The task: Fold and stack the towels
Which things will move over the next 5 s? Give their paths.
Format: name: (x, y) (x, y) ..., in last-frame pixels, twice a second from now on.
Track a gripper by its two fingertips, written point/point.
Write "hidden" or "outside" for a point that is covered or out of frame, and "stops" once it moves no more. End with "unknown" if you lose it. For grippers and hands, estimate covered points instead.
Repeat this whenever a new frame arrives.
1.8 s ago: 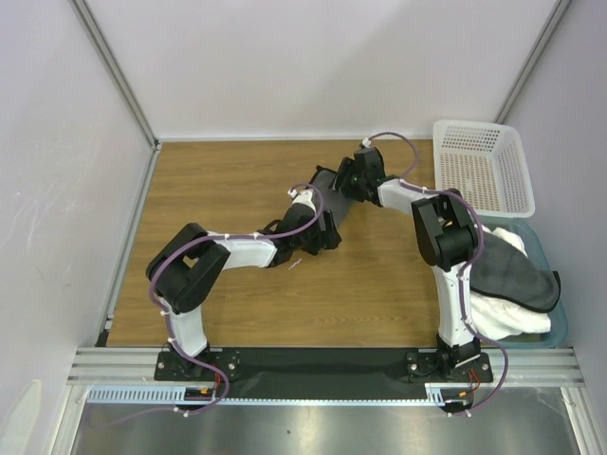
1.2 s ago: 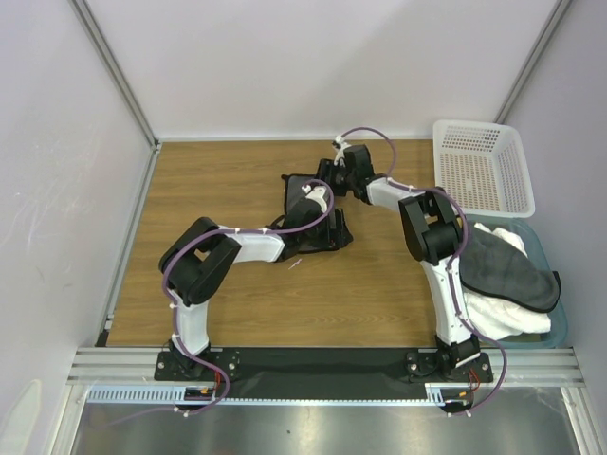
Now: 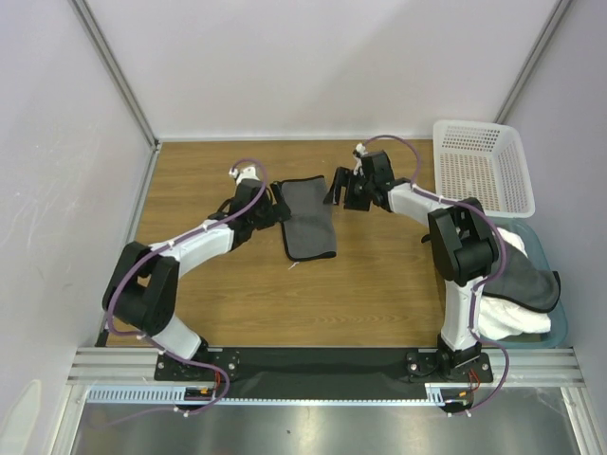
grey and blue towel: (308, 218) (308, 218) (308, 218) (316, 228) (323, 243) (323, 244) (323, 244) (324, 245) (321, 246) (315, 249) (315, 249)
robot's left gripper: (263, 219)/(289, 211) (269, 226)/(290, 217) (286, 220)/(292, 217) (299, 238)/(304, 237) (290, 254)/(303, 255) (283, 204)/(296, 205) (295, 218)/(303, 218) (289, 243)/(297, 243) (274, 256)/(285, 256) (260, 250)/(271, 249) (256, 251)/(265, 249)
robot's right gripper: (325, 202)/(344, 206) (325, 212)/(341, 218) (326, 212)/(334, 215) (335, 223)/(339, 225) (339, 223)/(348, 224) (350, 253)/(360, 255) (351, 257)/(360, 258) (349, 232)/(358, 234) (349, 219)/(360, 220) (353, 240)/(375, 242) (355, 241)/(366, 242)

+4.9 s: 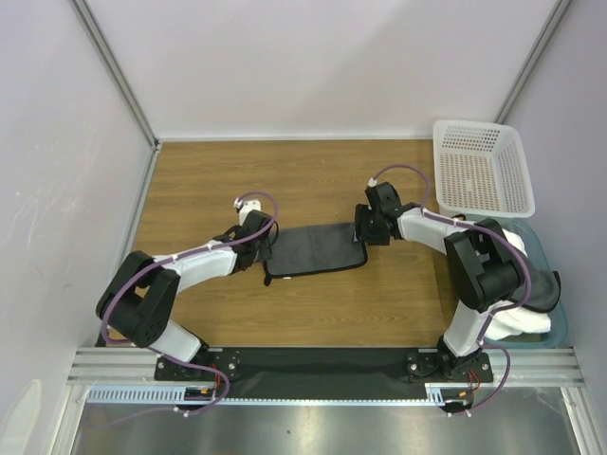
robot's left gripper: (256, 252)/(266, 250) (259, 251)/(266, 250) (265, 248)/(270, 247) (275, 247)/(280, 246) (283, 246)/(287, 245) (285, 245)/(289, 244) (285, 245)/(290, 244) (283, 246)/(288, 245) (260, 243)/(267, 241) (292, 238)/(295, 237) (295, 240)/(298, 239)
robot's right gripper: (354, 241)/(369, 242) (359, 242)/(359, 242) (356, 228)/(356, 228) (323, 220)/(323, 220) (298, 235)/(298, 235) (292, 235)/(292, 235) (291, 239)/(291, 239) (286, 237)/(302, 238) (310, 225)/(326, 227) (324, 233)/(326, 233) (325, 253)/(326, 253)

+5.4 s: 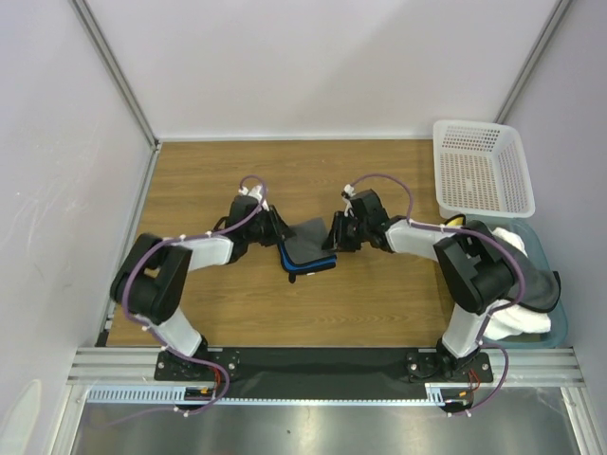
grey and blue towel: (307, 247) (306, 247) (305, 247) (342, 200) (379, 164) (416, 163) (454, 162) (463, 175) (469, 165) stops
robot's left gripper: (291, 235)/(295, 233) (242, 228)/(266, 220) (233, 253)/(258, 243) (228, 254)/(254, 244) (226, 254)/(253, 243) (227, 223)/(256, 213) (228, 179)/(257, 170) (229, 166)/(258, 158) (233, 175)/(262, 166) (234, 161)/(265, 154) (240, 147)/(271, 141)
robot's right gripper: (323, 248)/(328, 249) (315, 217)/(337, 216) (316, 236)/(330, 235) (330, 228)/(330, 228) (397, 132)/(397, 132) (452, 143)/(452, 143) (484, 150)/(484, 150) (474, 166)/(474, 166) (486, 157)/(487, 157) (459, 141)/(489, 143) (481, 96)/(516, 108)

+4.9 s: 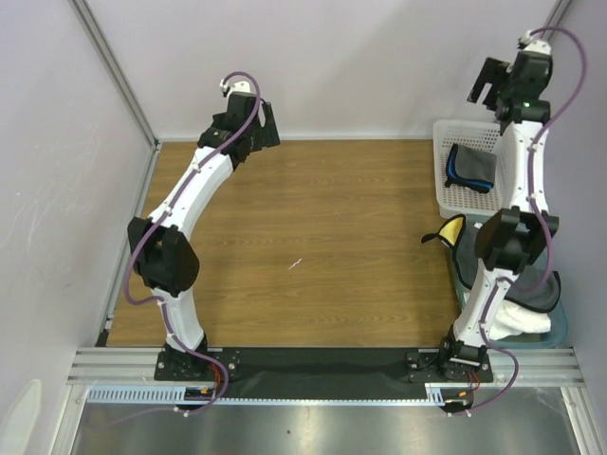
grey and yellow towel: (500, 266) (500, 266) (500, 266) (496, 263) (473, 244) (451, 233) (437, 225) (424, 215) (363, 159) (324, 176) (300, 233)
robot's left gripper: (240, 144)/(271, 137) (269, 209)/(302, 206) (263, 238)/(296, 234) (257, 242)/(289, 238) (301, 228)/(330, 235) (361, 212)/(388, 224) (386, 219)/(412, 229) (400, 225)/(400, 225) (351, 167)/(351, 167) (321, 173)/(321, 173) (270, 240)/(270, 240)
robot's right gripper: (475, 93)/(508, 102) (458, 193)/(493, 204) (457, 226)/(482, 238) (463, 236)/(464, 237) (448, 203)/(448, 203) (415, 191)/(415, 191) (413, 193)/(413, 193) (408, 192)/(408, 192) (366, 144)/(366, 144) (318, 142)/(318, 142) (262, 212)/(264, 212)

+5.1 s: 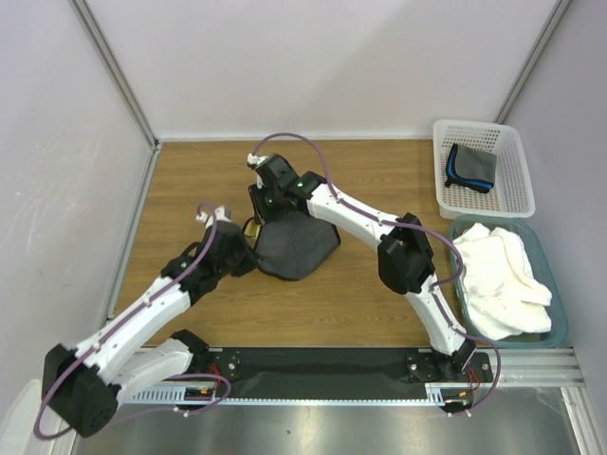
grey and yellow towel: (292, 243) (286, 264) (286, 264) (286, 263) (286, 256) (290, 220) (294, 208) (298, 239) (302, 271) (303, 285) (303, 285)
robot's left gripper: (261, 258)/(261, 258) (249, 303)/(249, 303) (248, 302)/(248, 302) (246, 300)/(246, 300) (248, 294)/(248, 294) (248, 257)/(248, 257) (246, 190)/(246, 190) (268, 281)/(268, 281) (245, 316)/(266, 308) (249, 246)/(273, 239) (254, 235)/(272, 229)
robot's right gripper: (258, 221)/(266, 218) (298, 218)/(323, 215) (325, 239)/(350, 241) (316, 249)/(332, 249) (320, 255)/(332, 254) (327, 215)/(327, 215) (348, 177)/(348, 177) (365, 246)/(365, 246) (361, 255)/(376, 258) (346, 230)/(359, 233) (337, 235)/(346, 237)

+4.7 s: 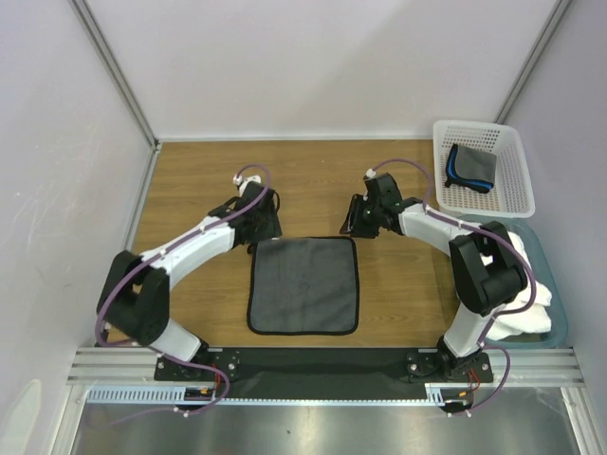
grey and yellow towel: (303, 285) (303, 285) (305, 285) (305, 285) (305, 285) (305, 284) (305, 282) (306, 282) (307, 280) (313, 271) (316, 259)
robot's left gripper: (261, 235)/(277, 231) (251, 237)/(271, 230) (262, 239)/(272, 235) (253, 223)/(260, 221) (256, 236)/(266, 233) (261, 231)/(272, 228) (254, 226)/(267, 222) (263, 210)/(274, 208) (273, 235)/(282, 232) (275, 223)/(283, 220) (281, 209)/(289, 207)
robot's right gripper: (341, 232)/(350, 234) (338, 236)/(346, 238) (344, 232)/(353, 235) (350, 236)/(359, 238) (349, 238)/(357, 240) (350, 239)/(358, 241) (351, 241)/(359, 243) (349, 247)/(356, 249) (350, 245)/(356, 246) (353, 231)/(359, 232) (358, 214)/(364, 216)

